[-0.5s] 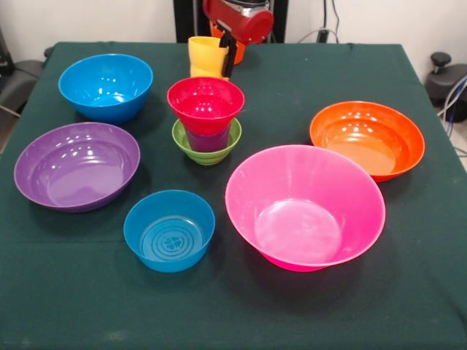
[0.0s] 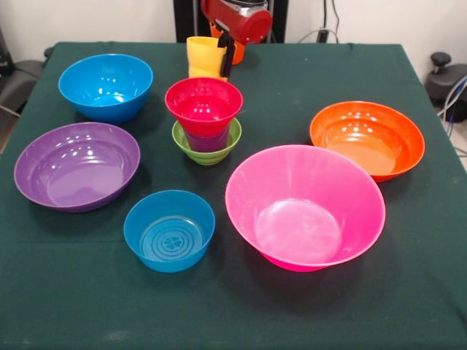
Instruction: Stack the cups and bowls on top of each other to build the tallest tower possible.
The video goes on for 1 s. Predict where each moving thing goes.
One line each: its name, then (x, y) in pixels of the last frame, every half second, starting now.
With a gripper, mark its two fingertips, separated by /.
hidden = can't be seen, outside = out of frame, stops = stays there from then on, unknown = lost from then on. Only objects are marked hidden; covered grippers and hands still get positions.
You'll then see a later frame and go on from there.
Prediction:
yellow cup: (207, 64) (212, 53) (230, 38)
robot gripper: (225, 77)/(217, 74) (227, 65)/(221, 62) (244, 48)/(237, 45)

